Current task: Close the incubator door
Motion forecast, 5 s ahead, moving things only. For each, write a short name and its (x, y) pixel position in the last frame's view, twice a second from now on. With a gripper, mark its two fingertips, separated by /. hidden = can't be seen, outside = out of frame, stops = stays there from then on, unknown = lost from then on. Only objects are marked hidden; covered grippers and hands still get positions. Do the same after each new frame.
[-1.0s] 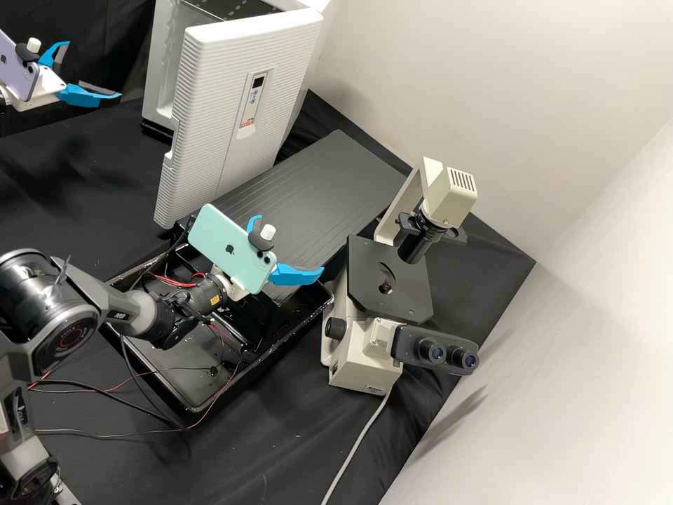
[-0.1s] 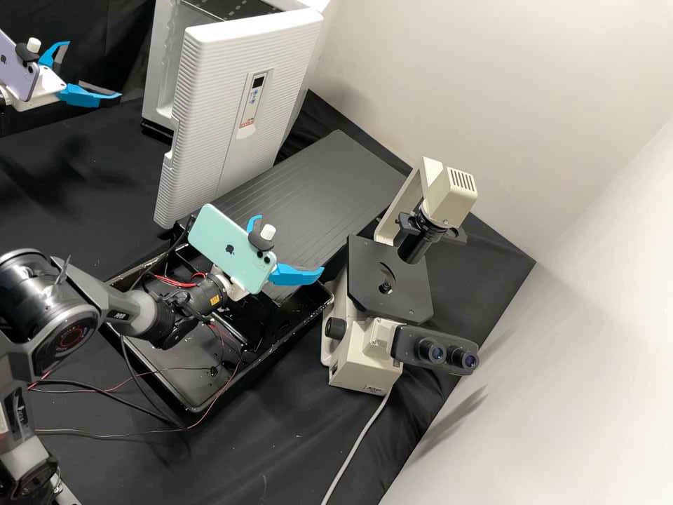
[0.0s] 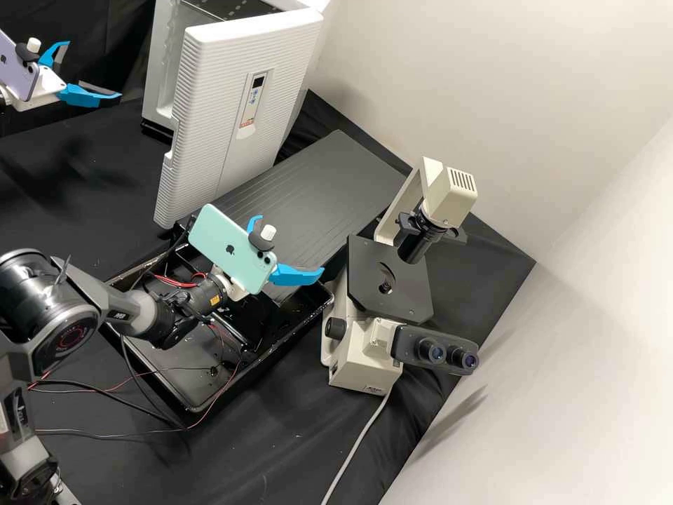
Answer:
white ribbed incubator door: (233, 110) (233, 110) (233, 110) (233, 110) (233, 110) (233, 110) (233, 110) (232, 109) (223, 98) (216, 87) (214, 80)
robot's right gripper: (310, 257)/(282, 232) (312, 253)/(284, 227) (333, 224)/(303, 202) (352, 176)/(320, 157) (376, 144)/(346, 126) (376, 102)/(344, 91) (351, 69)/(316, 64) (329, 57)/(293, 58) (323, 40)/(290, 44) (314, 24)/(280, 29) (305, 20)/(271, 25)

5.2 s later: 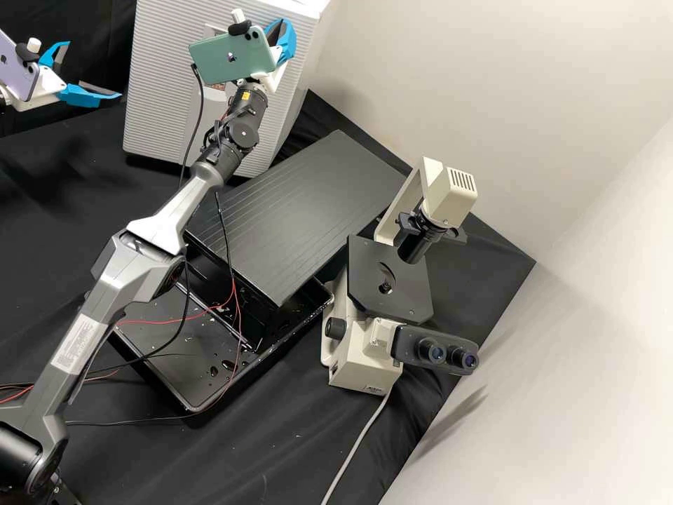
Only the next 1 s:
robot's right gripper: (304, 21)/(271, 26) (285, 4)/(250, 10) (287, 5)/(253, 11)

